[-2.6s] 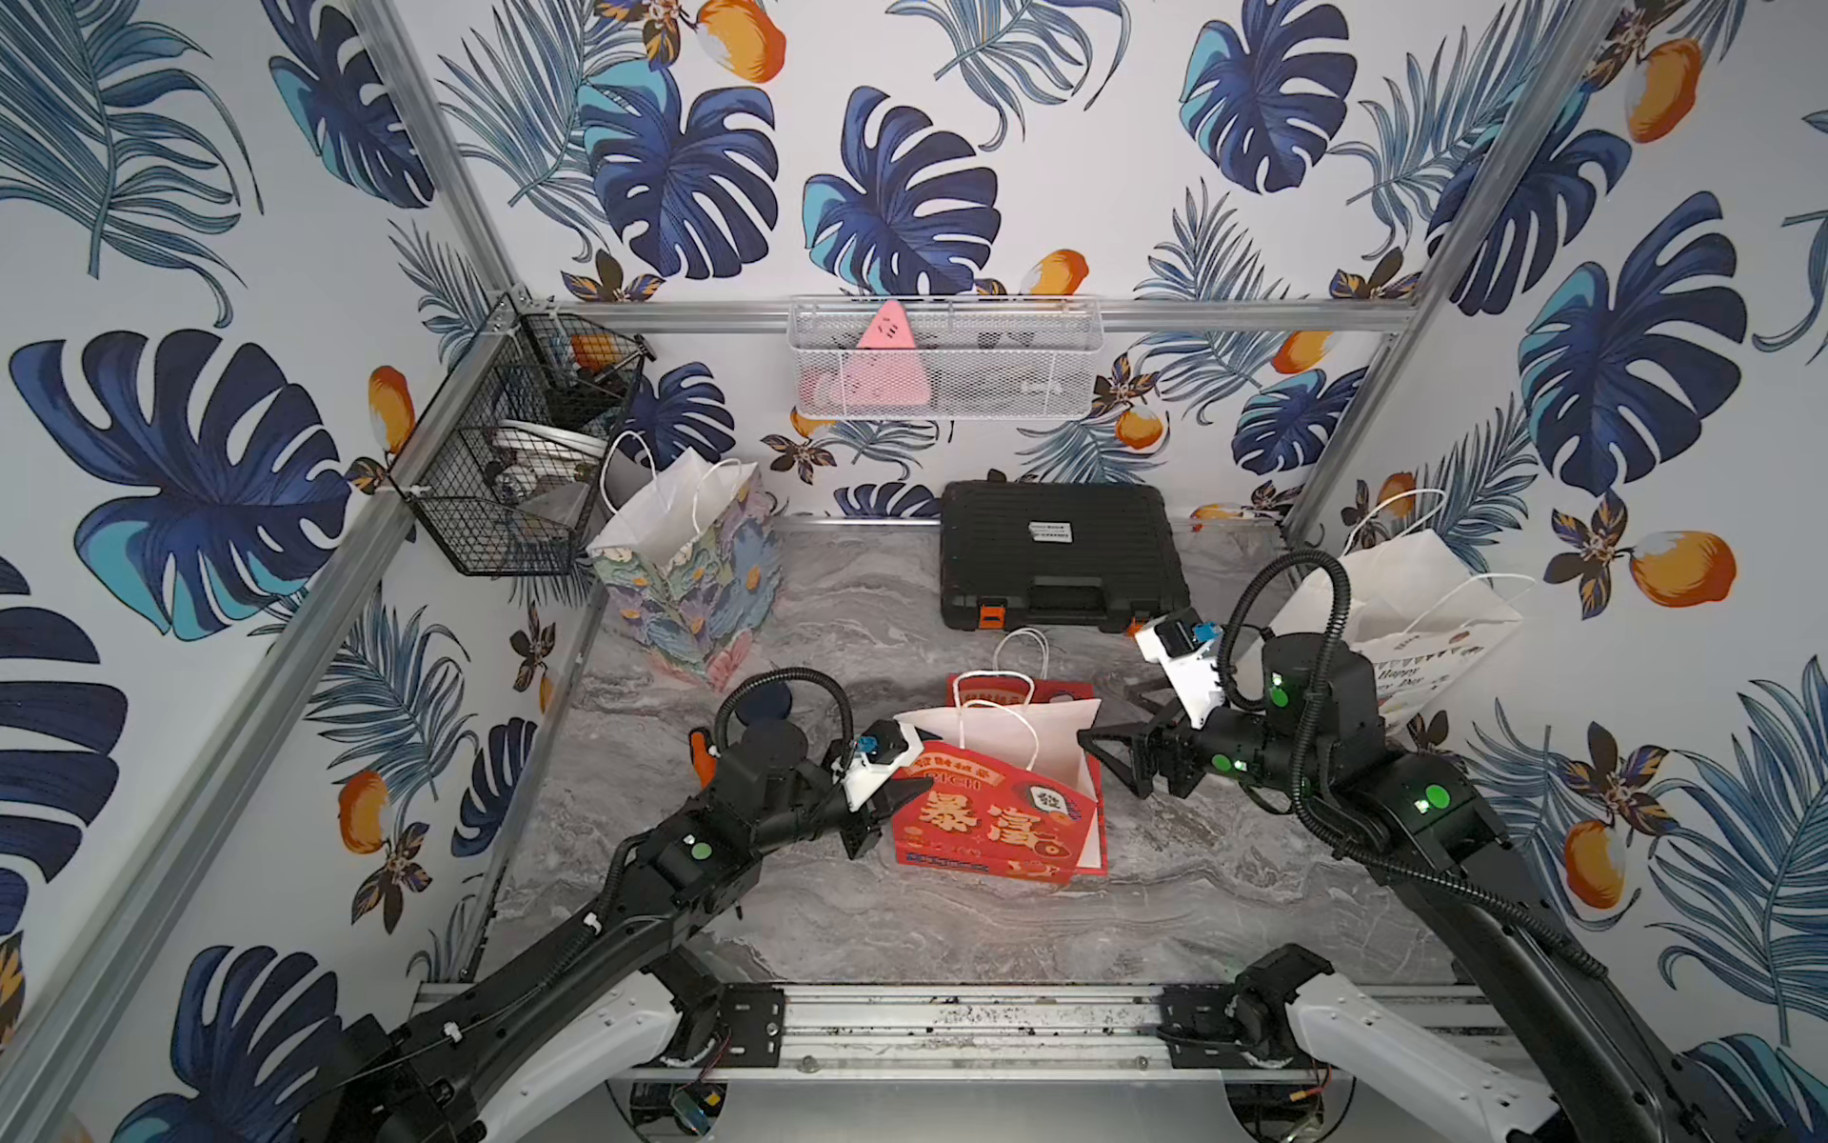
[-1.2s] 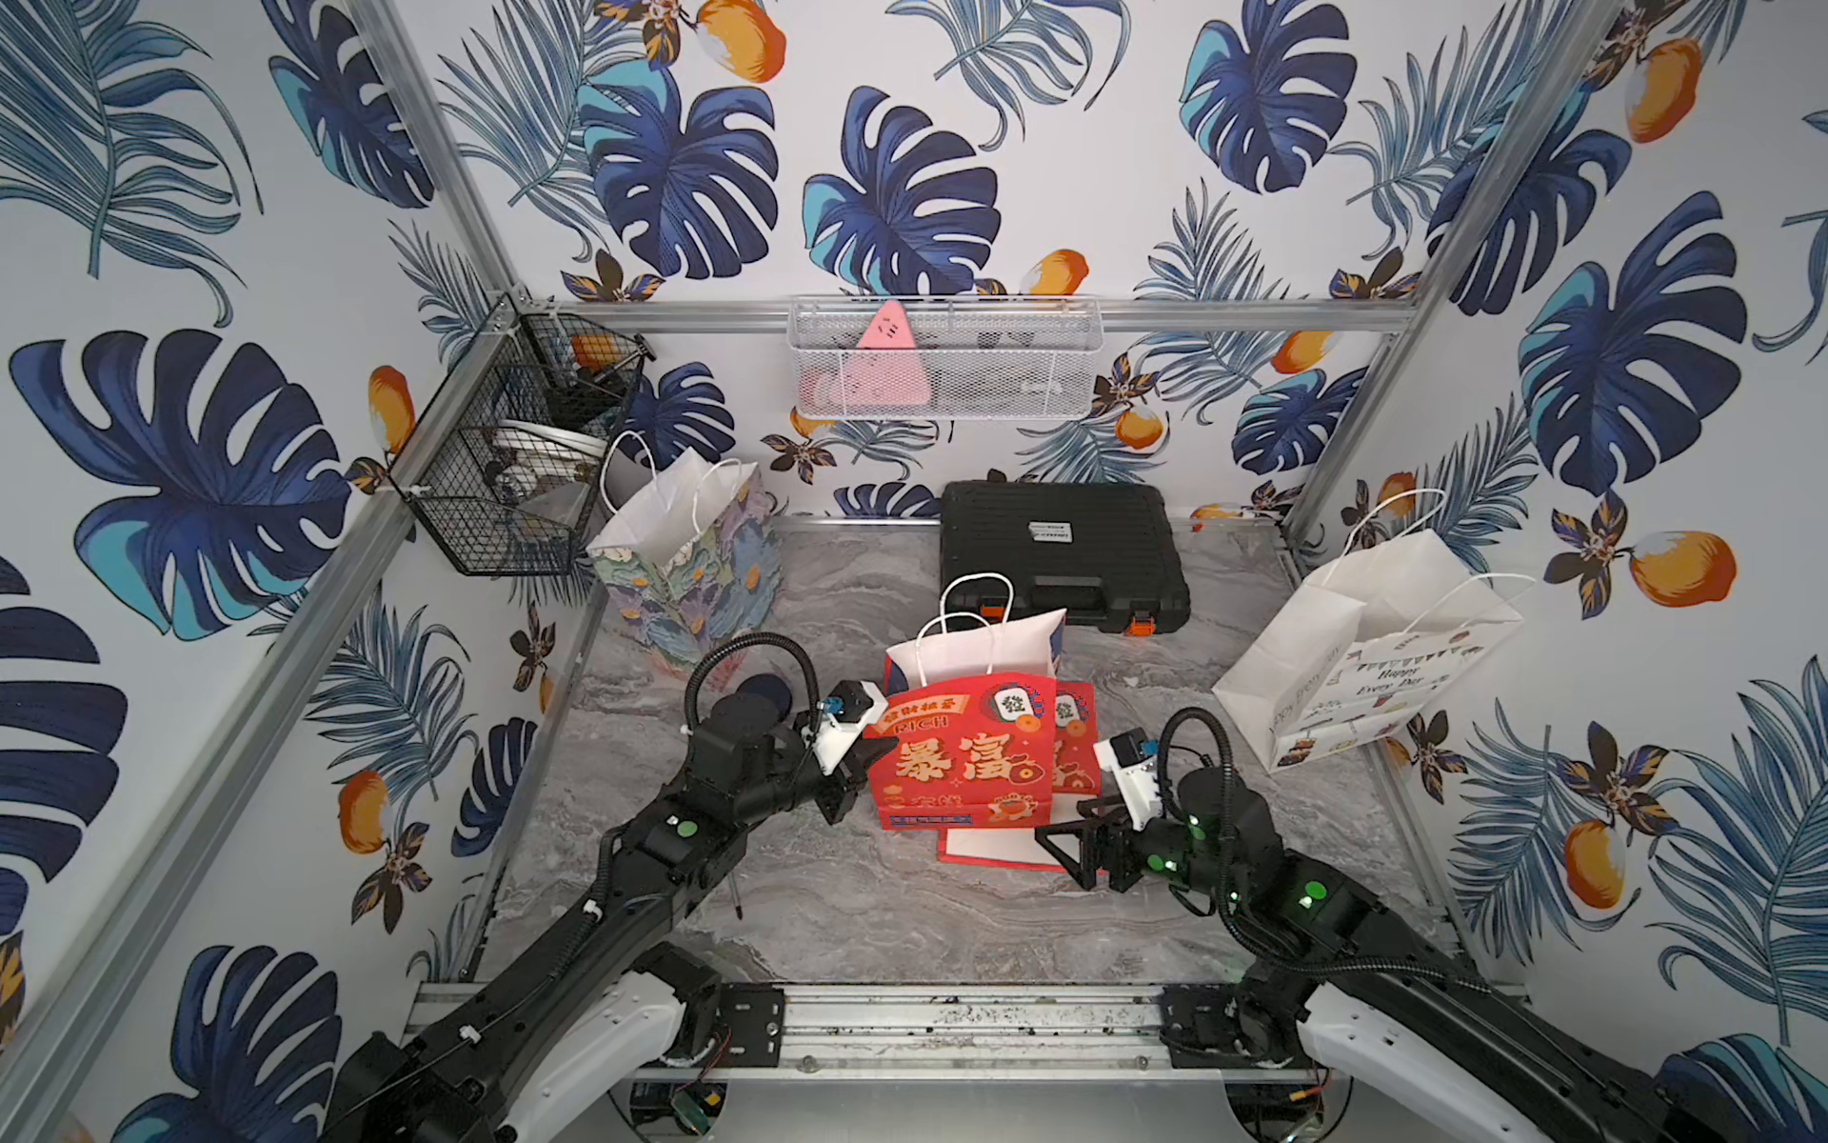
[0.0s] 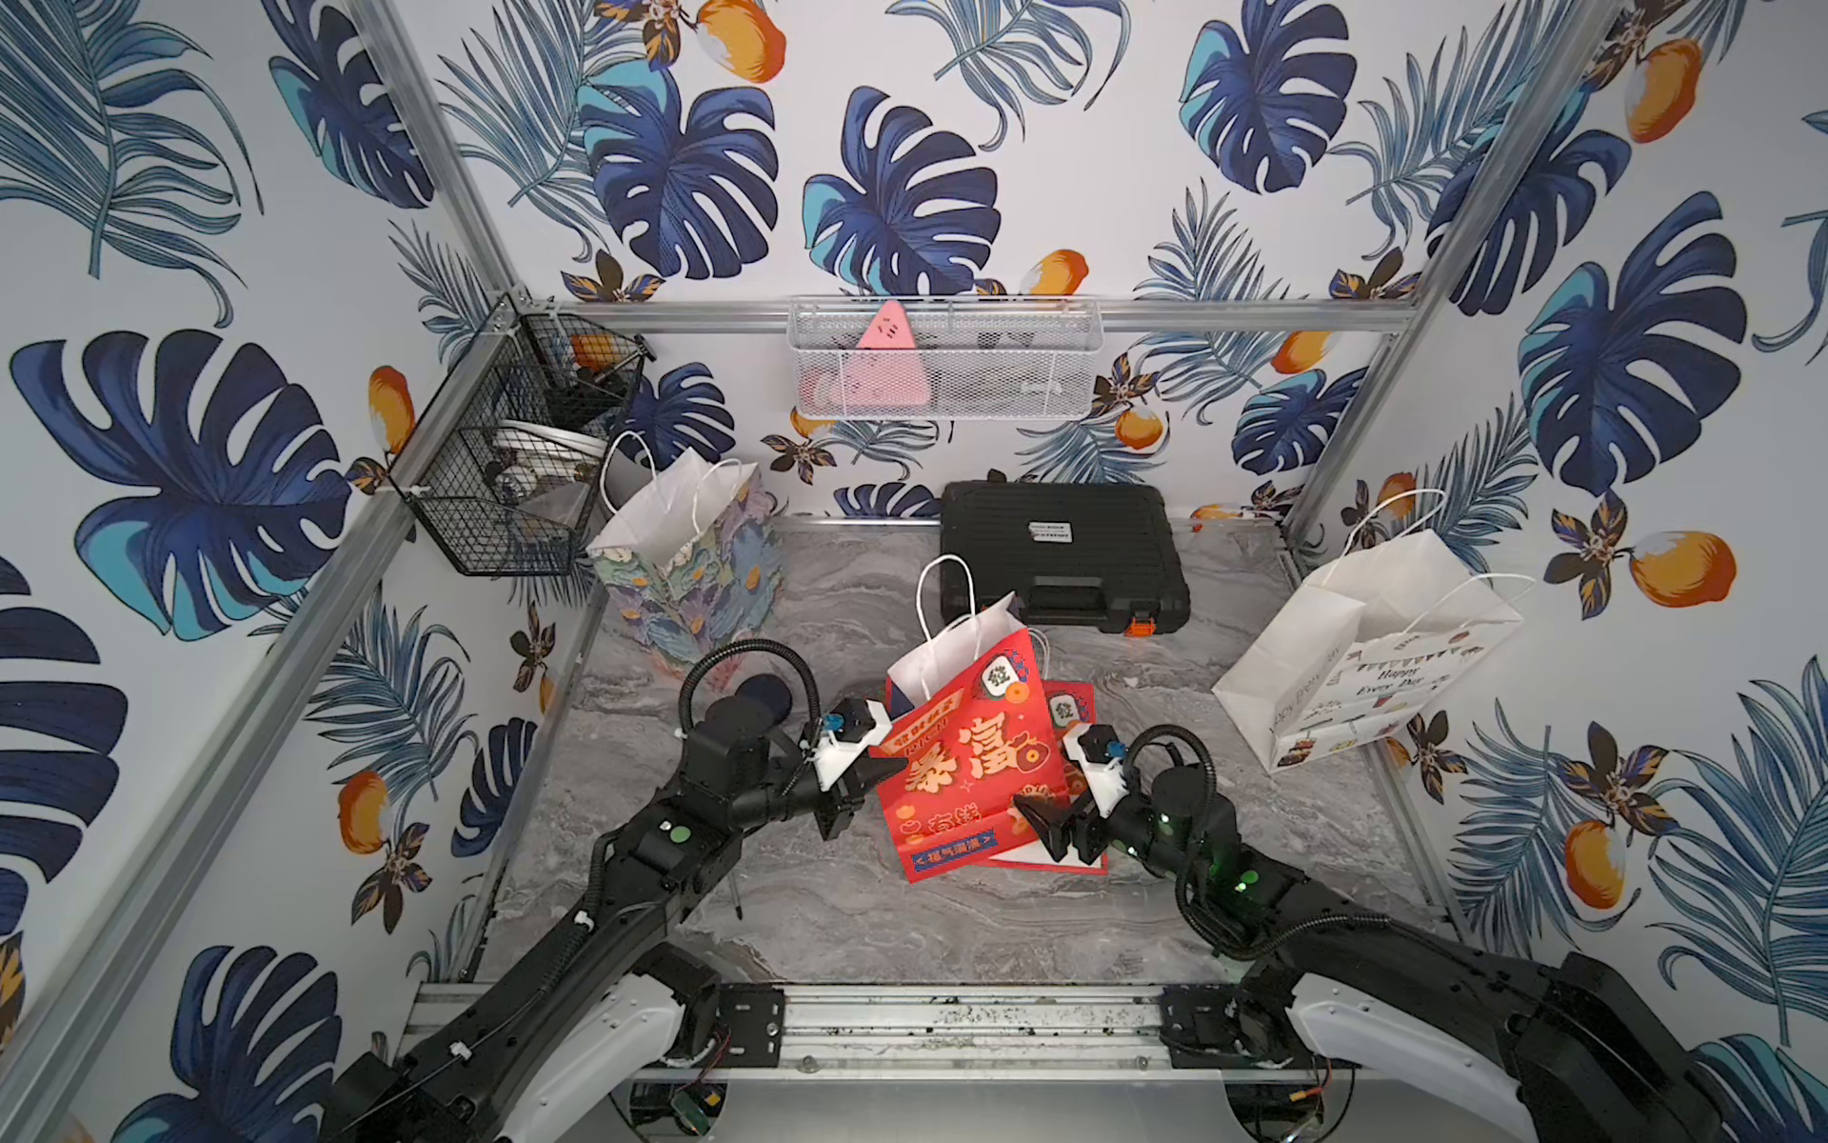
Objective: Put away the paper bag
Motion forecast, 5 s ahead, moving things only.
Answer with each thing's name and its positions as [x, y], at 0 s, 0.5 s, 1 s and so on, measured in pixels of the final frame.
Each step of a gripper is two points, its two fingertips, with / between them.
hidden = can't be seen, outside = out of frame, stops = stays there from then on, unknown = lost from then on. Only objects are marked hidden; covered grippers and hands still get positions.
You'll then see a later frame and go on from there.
red paper bag with gold characters: [968, 746] [971, 763] [971, 766] [974, 774] [977, 779] [980, 787] [982, 787] [984, 784] [987, 802] [991, 815] [995, 816]
robot's left gripper: [904, 760]/[905, 763] [904, 766]/[905, 768] [902, 770]/[903, 772] [903, 775]/[903, 778] [906, 780]/[907, 782] [910, 768]/[911, 770] [906, 761]/[909, 766] [860, 718]/[906, 785] [889, 710]/[919, 774] [921, 754]/[922, 759] [921, 749]/[923, 760]
robot's right gripper: [1016, 799]/[1063, 755] [997, 844]/[1020, 795] [1025, 803]/[1066, 751] [1046, 740]/[1098, 689] [1044, 756]/[1056, 699] [1032, 768]/[1033, 730] [1029, 749]/[1029, 740] [1039, 735]/[1039, 734] [1052, 771]/[1052, 769] [1055, 777]/[1054, 762] [1043, 768]/[1043, 764]

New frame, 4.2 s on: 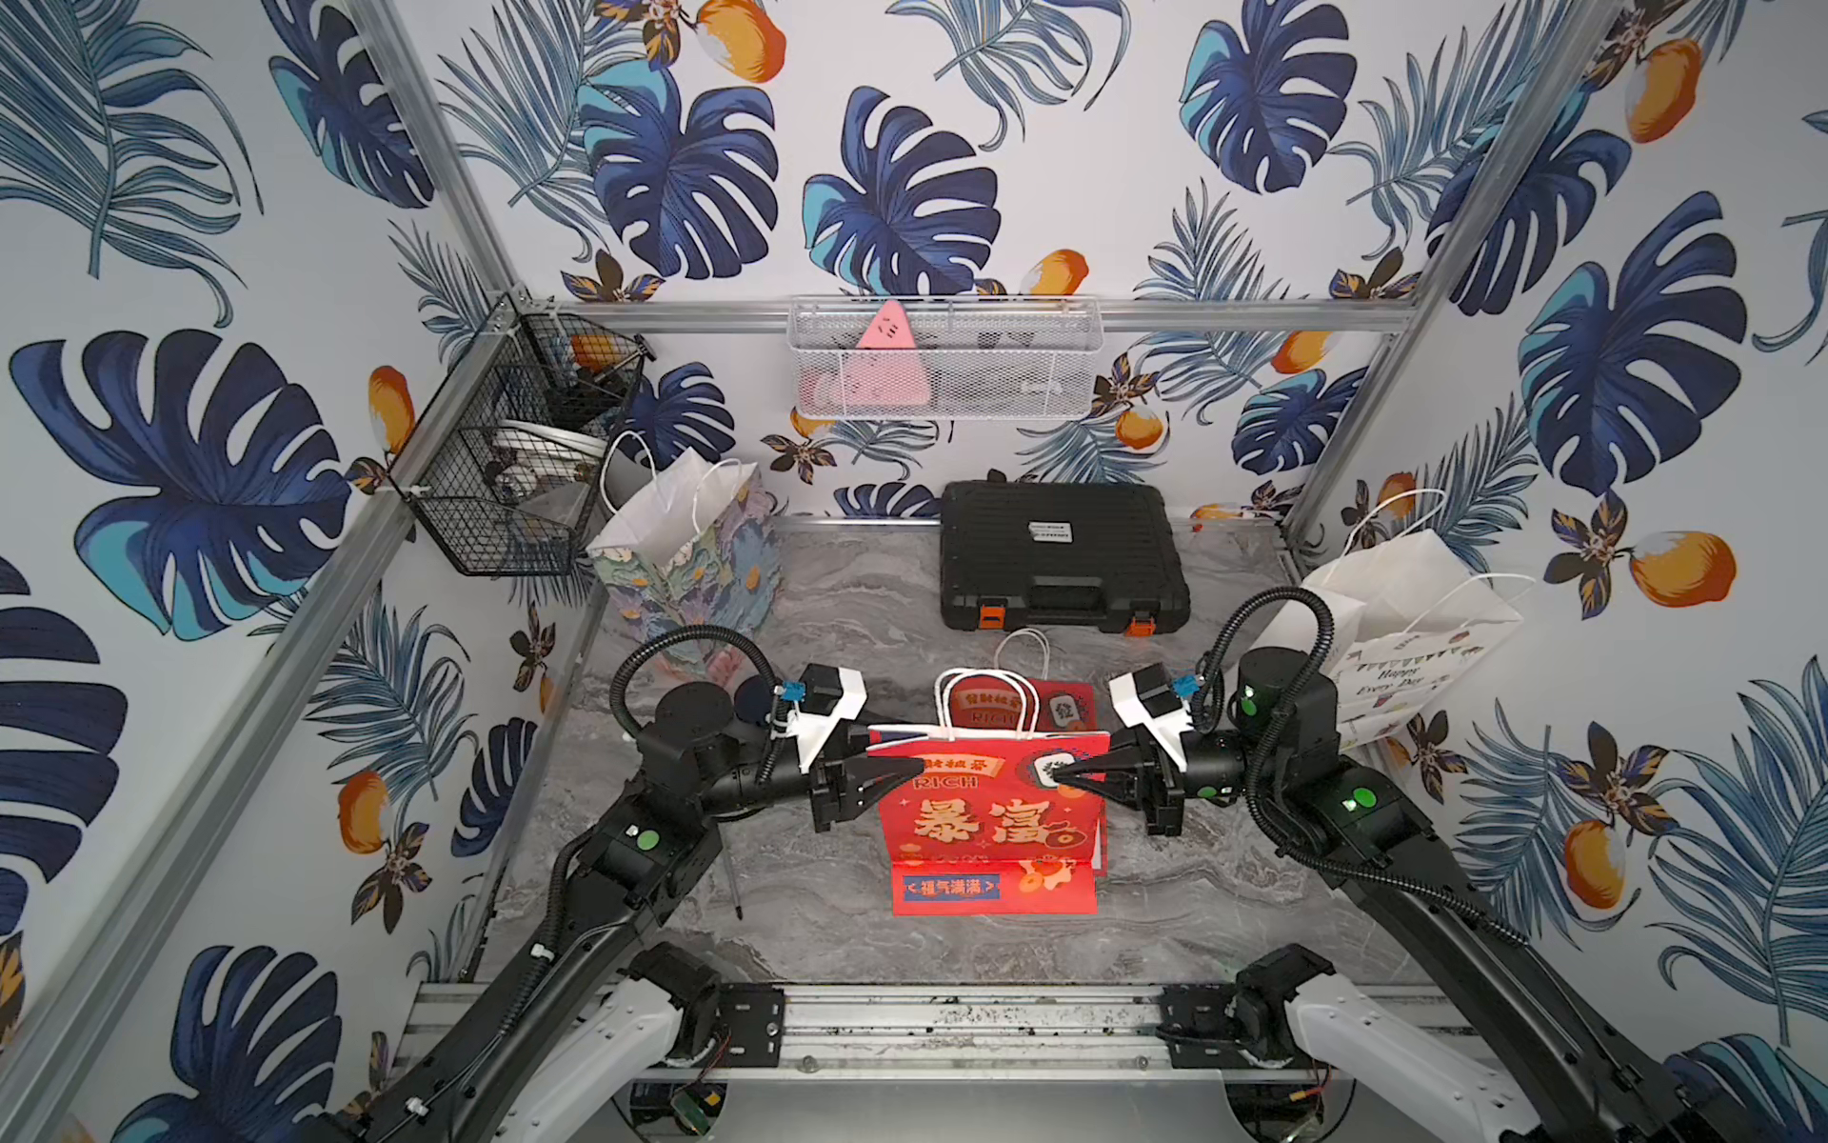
red paper bag with gold characters: [988, 814] [992, 815] [996, 816] [1000, 815] [1002, 806] [1004, 801] [1007, 795] [1007, 789] [1000, 784] [990, 771] [988, 749]
robot's left gripper: [911, 729]/[922, 765] [922, 755]/[923, 758] [912, 731]/[922, 778] [919, 755]/[920, 764] [917, 792]/[917, 797] [914, 814]/[914, 818] [912, 833]/[912, 834] [911, 834]/[911, 845] [913, 762]/[923, 813] [921, 748]/[922, 751] [918, 741]/[918, 743]
robot's right gripper: [1054, 773]/[1054, 772] [1056, 783]/[1054, 749] [1051, 765]/[1051, 762] [1057, 761]/[1057, 759] [1061, 748]/[1061, 746] [1064, 738]/[1064, 736] [1070, 733]/[1070, 731] [1074, 731]/[1074, 729] [1059, 731]/[1059, 729] [1049, 760]/[1052, 721] [1049, 812]/[1054, 774]

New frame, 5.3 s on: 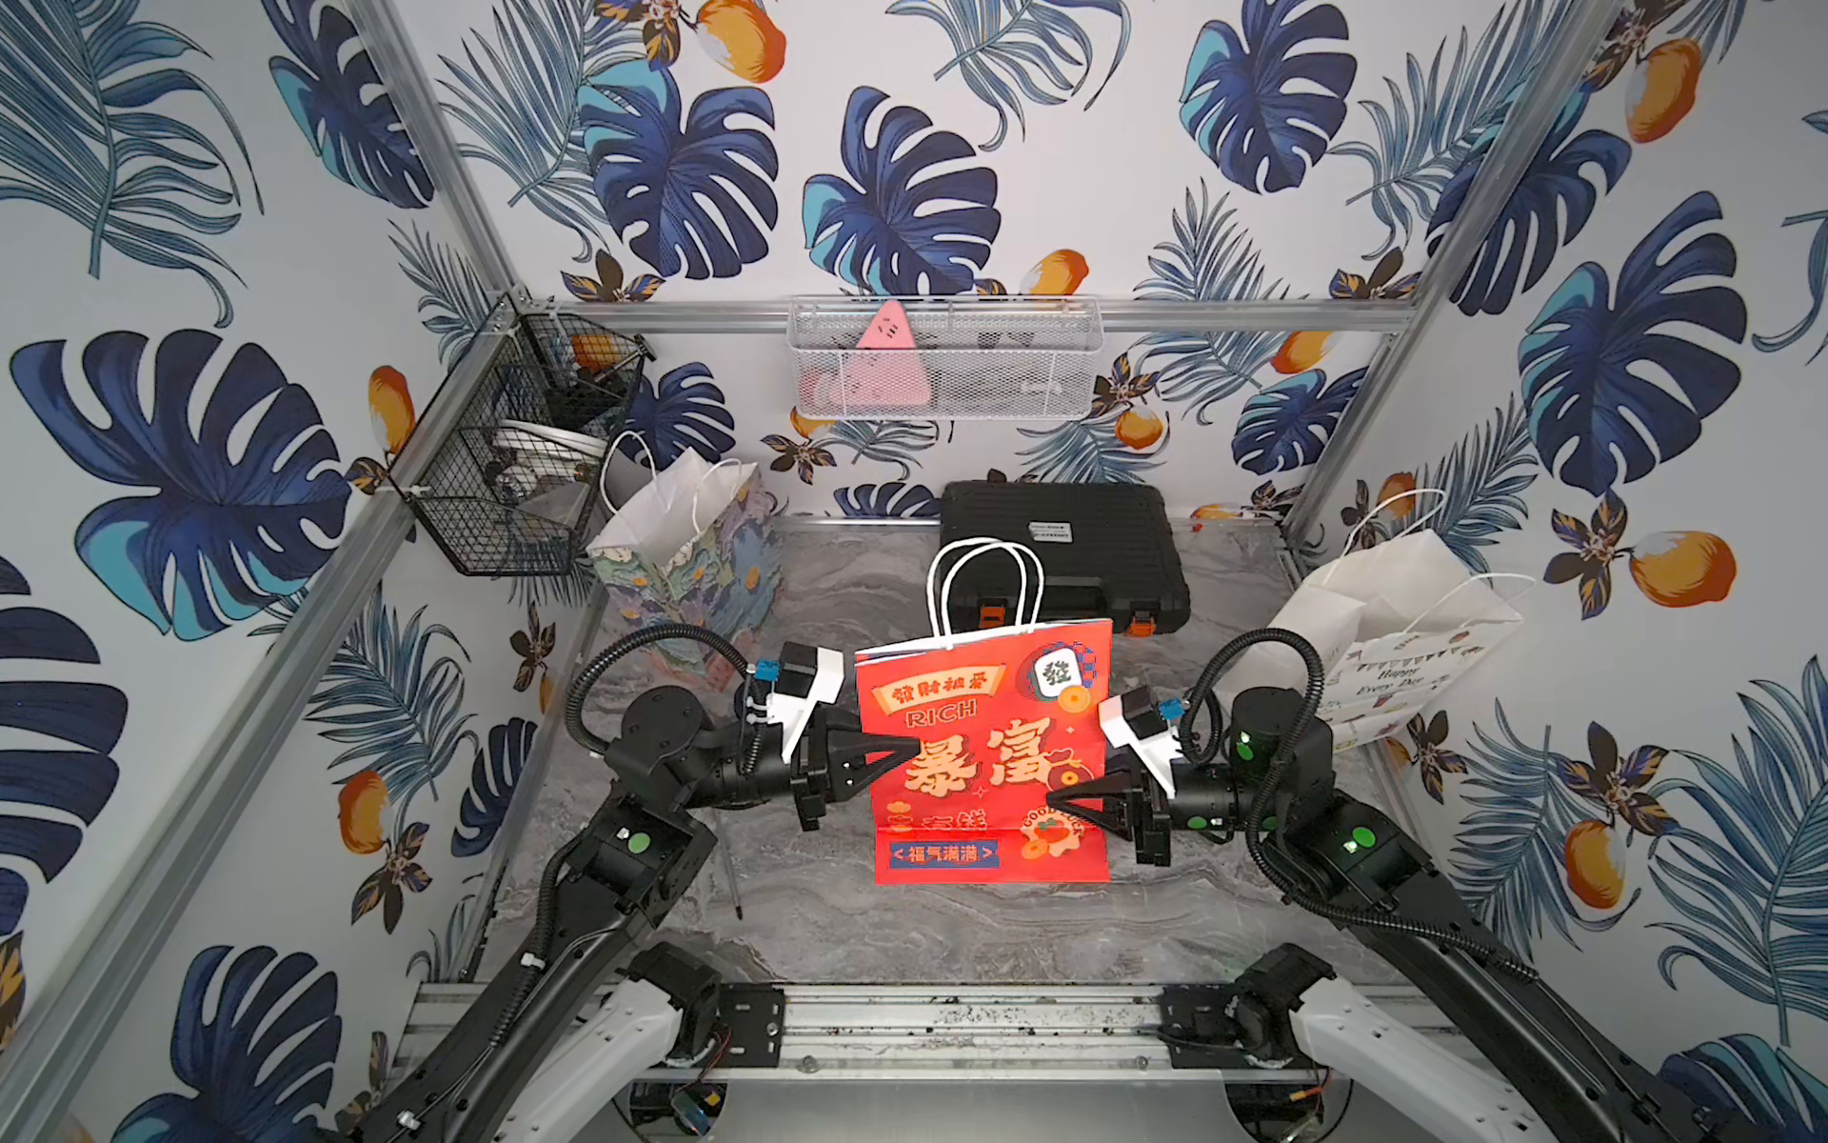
red paper bag with gold characters: [985, 752] [985, 722] [990, 740] [995, 763] [991, 777] [986, 772] [952, 685] [968, 688] [976, 692] [1012, 667] [1001, 666]
robot's left gripper: [918, 741]/[919, 747] [921, 761]/[922, 762] [921, 782]/[921, 784] [921, 798]/[921, 800] [919, 810]/[919, 813] [917, 812]/[918, 815] [885, 720]/[886, 722] [912, 751]/[913, 753] [916, 759]/[917, 761] [848, 673]/[892, 720] [881, 725]/[917, 776]
robot's right gripper: [1048, 798]/[1048, 796] [1047, 788]/[1047, 786] [1063, 778]/[1066, 753] [1072, 759]/[1073, 744] [1076, 743]/[1076, 742] [1084, 732]/[1086, 722] [1116, 731]/[1176, 680] [1054, 803]/[1080, 728] [1039, 793]/[1038, 752] [1053, 756]/[1053, 754] [1052, 741]/[1053, 737]

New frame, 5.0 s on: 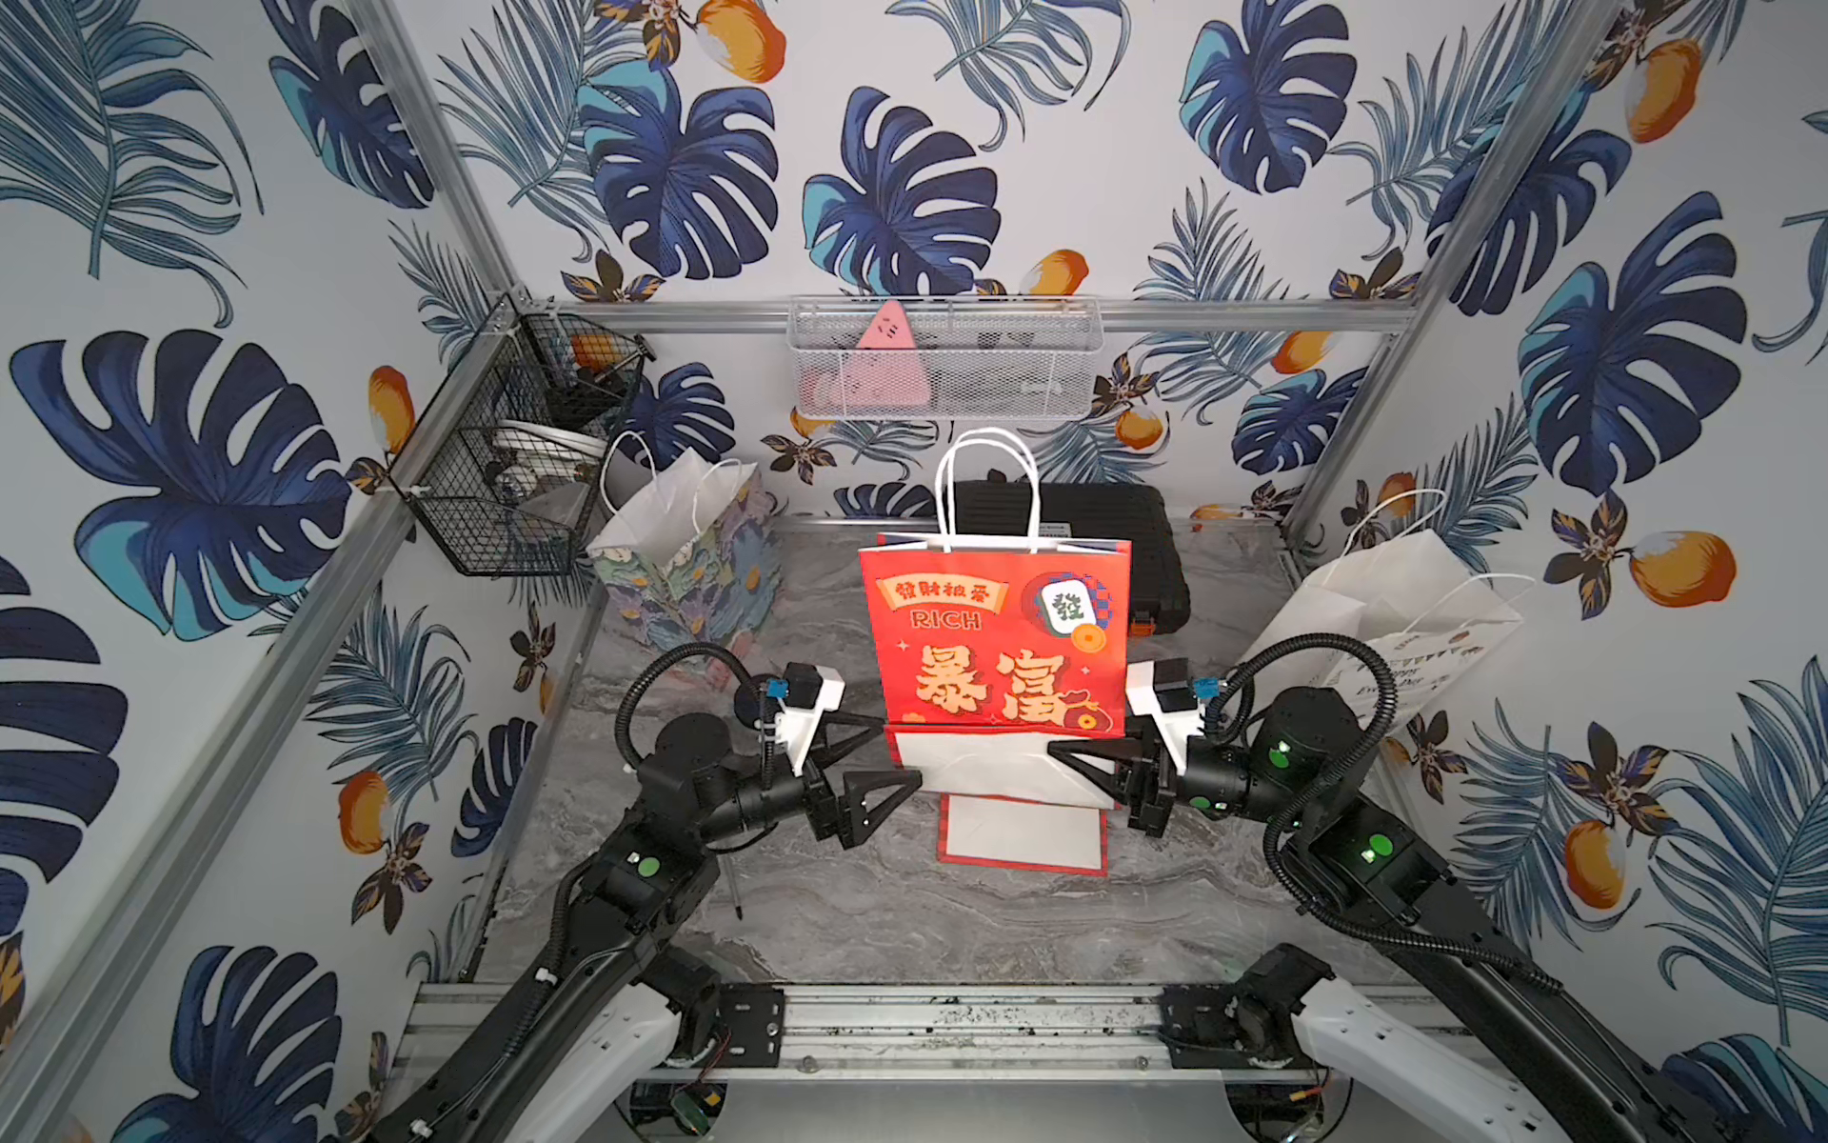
red paper bag with gold characters: [1000, 666] [971, 694] [988, 840] [975, 820] [985, 777] [1001, 755] [993, 683] [989, 668] [997, 681] [1033, 647] [1015, 647]
robot's left gripper: [885, 726]/[919, 778] [923, 716]/[925, 777] [902, 712]/[923, 771] [893, 711]/[910, 733] [880, 720]/[918, 770] [933, 721]/[933, 722] [901, 684]/[902, 686] [902, 673]/[903, 675] [909, 684]/[909, 686] [875, 665]/[905, 724] [913, 704]/[917, 729]
robot's right gripper: [1050, 747]/[1051, 742] [1044, 761]/[1044, 759] [1056, 773]/[1056, 771] [1050, 748]/[1050, 747] [1081, 716]/[1082, 715] [1096, 735]/[1096, 733] [1129, 791]/[1168, 700] [1076, 797]/[1116, 717] [1048, 778]/[1051, 743] [1062, 733]/[1062, 730] [1037, 735]/[1037, 733]

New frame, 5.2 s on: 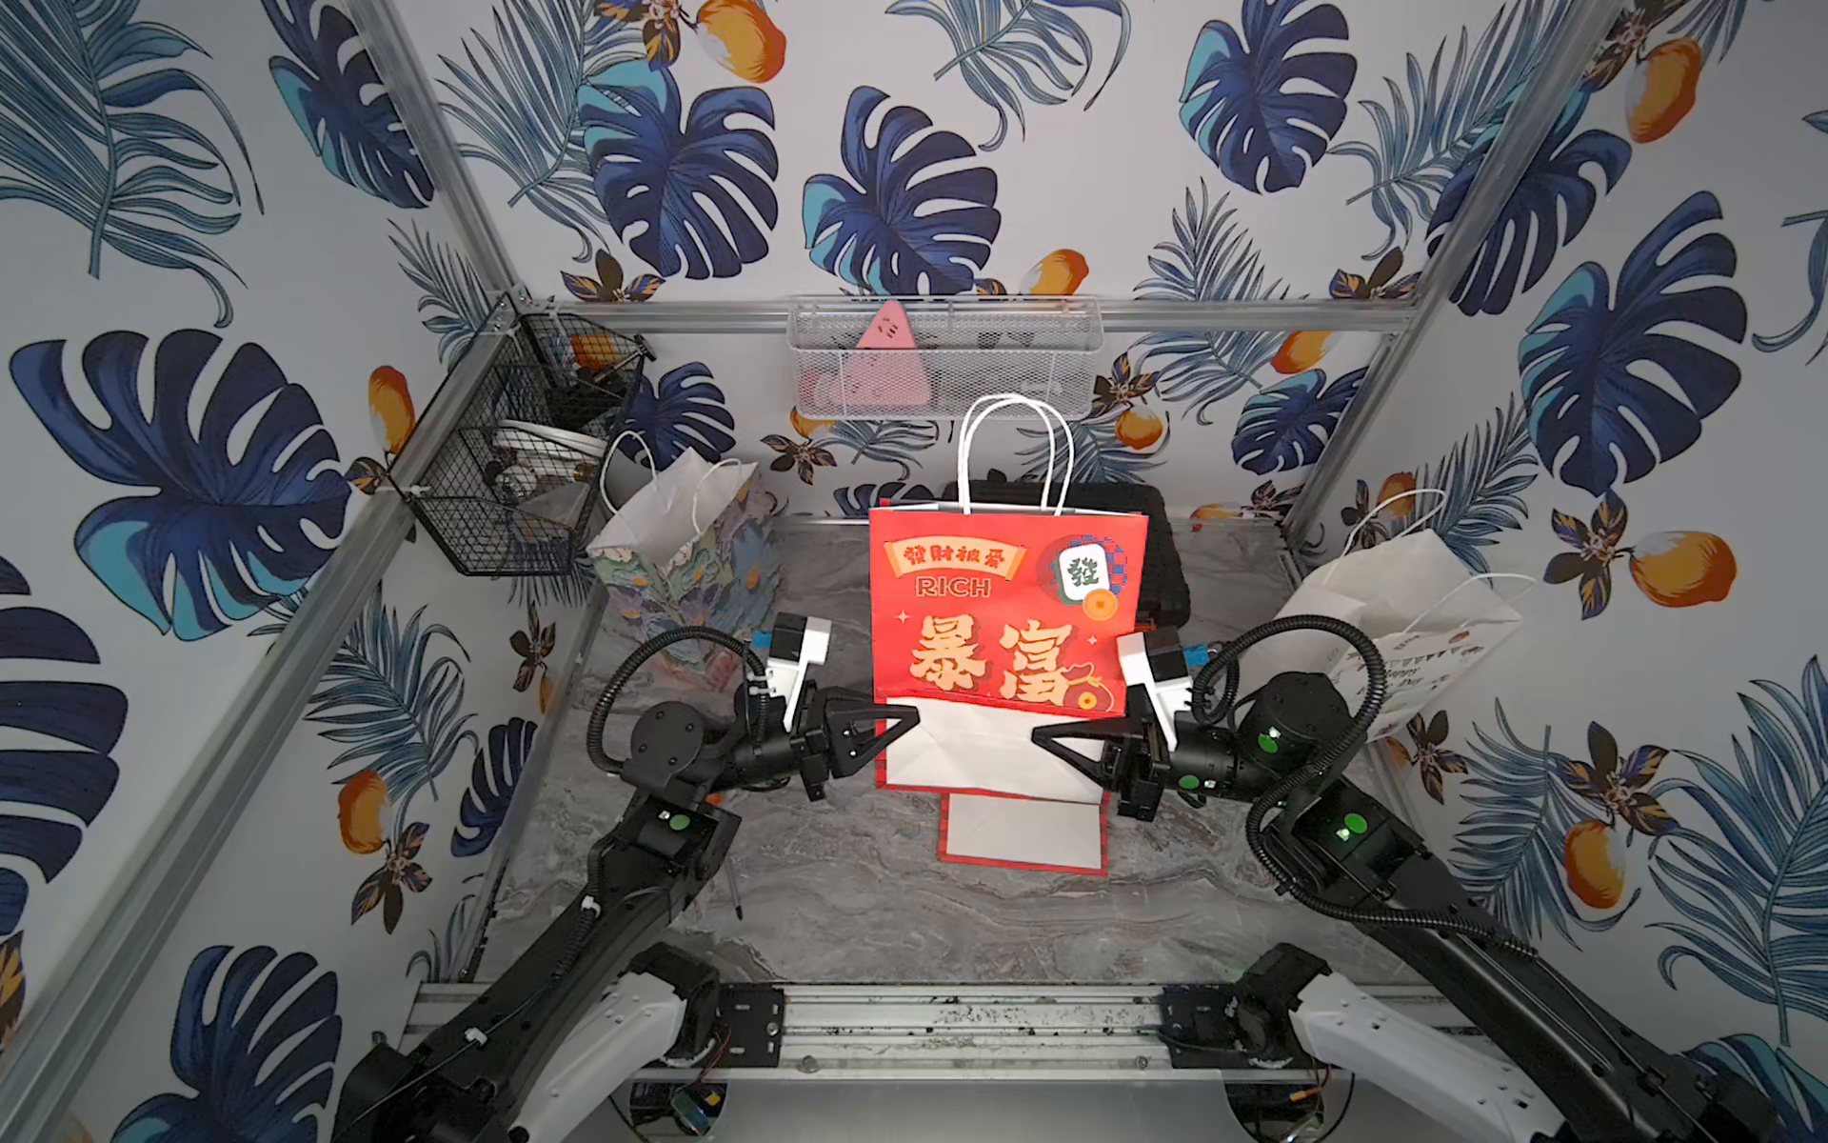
red paper bag with gold characters: [1005, 649] [985, 643] [983, 654] [994, 677] [997, 703] [997, 716] [985, 694] [980, 657] [979, 637] [981, 645] [984, 664]
robot's left gripper: [915, 711]/[915, 713] [901, 709]/[901, 711] [905, 718]/[905, 720] [907, 738]/[908, 740] [907, 752]/[907, 754] [905, 766]/[906, 768] [902, 762]/[903, 764] [896, 724]/[897, 726] [896, 726]/[896, 729] [907, 714]/[908, 717] [906, 699]/[907, 702]
robot's right gripper: [1035, 734]/[1035, 732] [1045, 791]/[1055, 753] [1041, 750]/[1041, 748] [1047, 731]/[1050, 713] [1060, 687]/[1061, 686] [1066, 660]/[1075, 643] [1079, 667]/[1101, 633] [1040, 773]/[1063, 720] [1034, 723]/[1034, 721] [1042, 729]/[1042, 728] [1043, 749]/[1043, 748]

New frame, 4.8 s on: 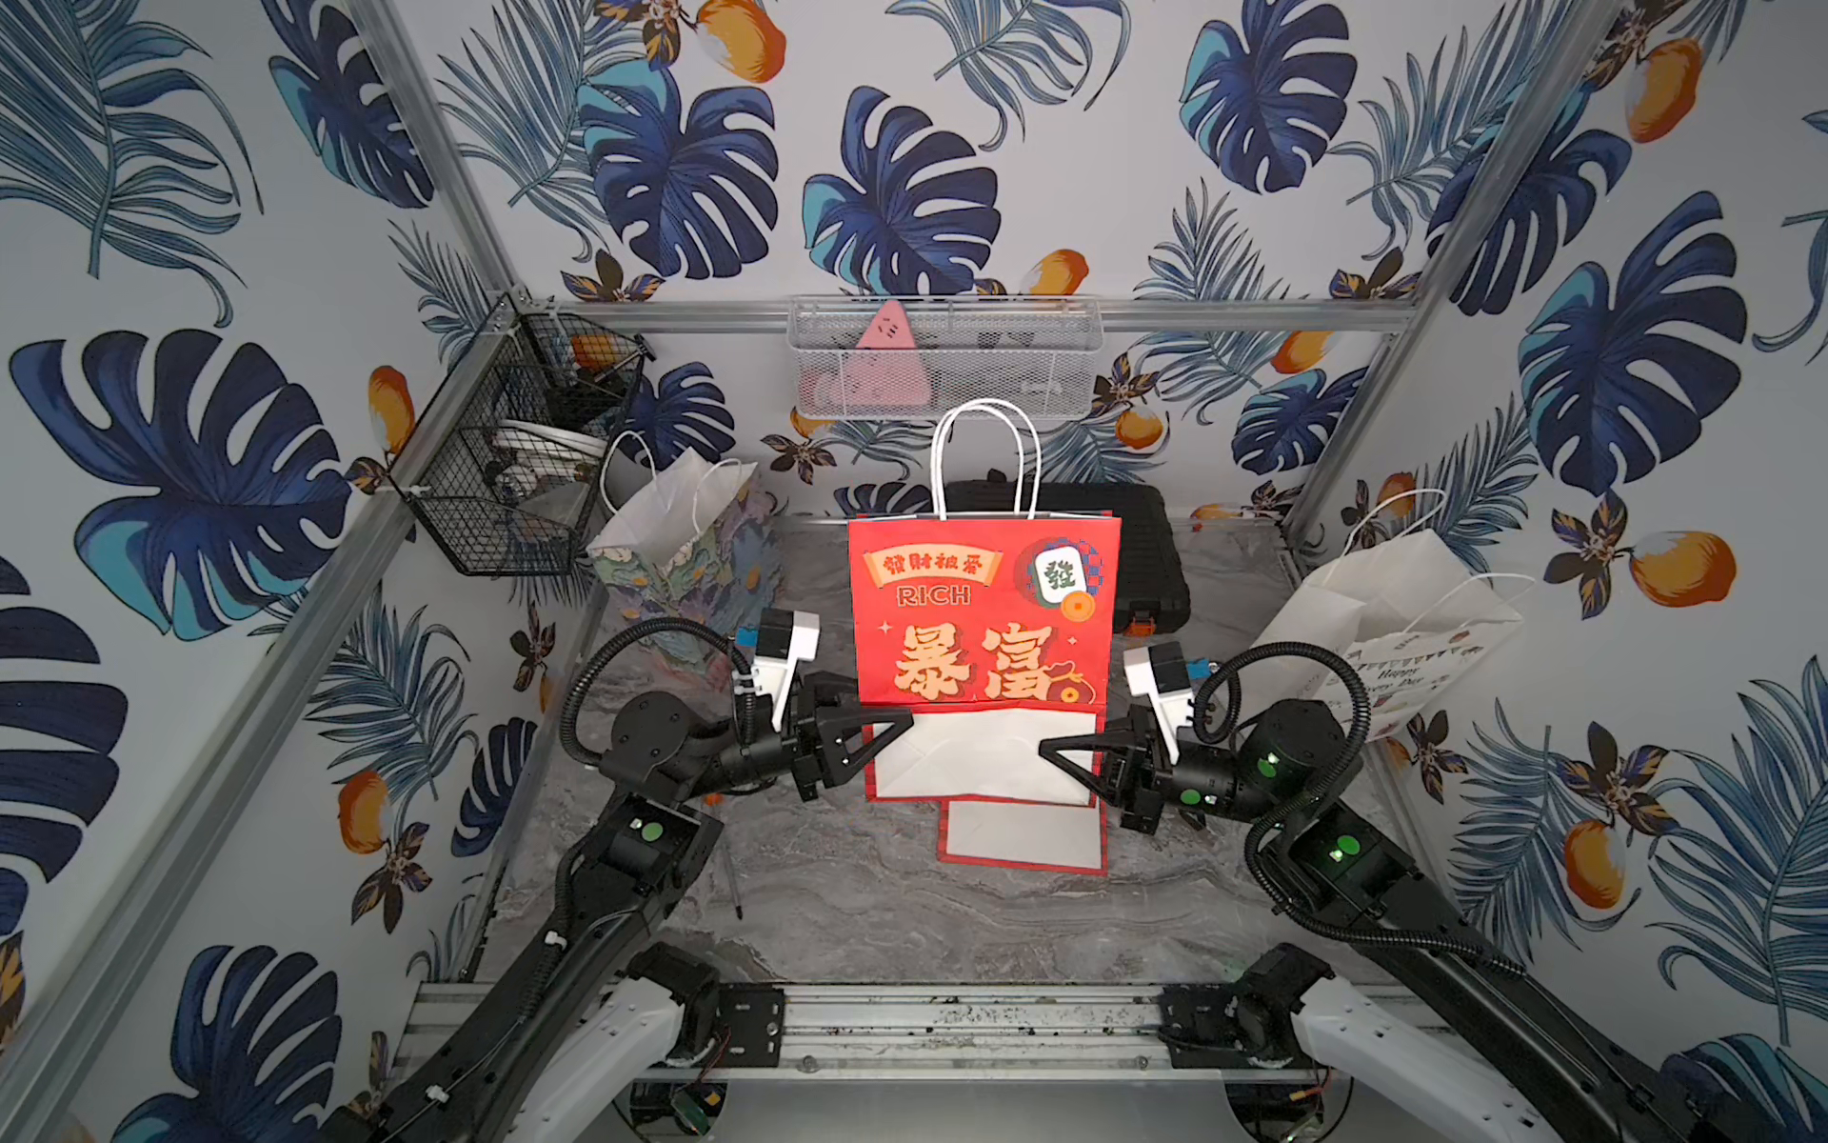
red paper bag with gold characters: [985, 654] [982, 678] [980, 694] [980, 711] [977, 721] [991, 728] [1008, 734] [1025, 757] stops
robot's left gripper: [905, 695]/[910, 716] [904, 689]/[905, 690] [903, 674]/[904, 677] [899, 664]/[901, 667] [889, 632]/[893, 638] [790, 627]/[858, 643] [817, 718]/[875, 718] [829, 730]/[884, 727] [950, 697]/[1001, 723] [1225, 733]/[1270, 793] [1295, 723]/[1350, 780]
robot's right gripper: [1042, 745]/[1042, 744] [1044, 762]/[1044, 760] [1046, 777]/[1046, 776] [1046, 790]/[1047, 788] [1046, 800]/[1046, 798] [1051, 781]/[1052, 781] [1045, 784]/[1047, 784] [1065, 797]/[1117, 807] [1166, 687]/[1230, 701] [1358, 678]/[1423, 701] [1391, 681]/[1462, 704]

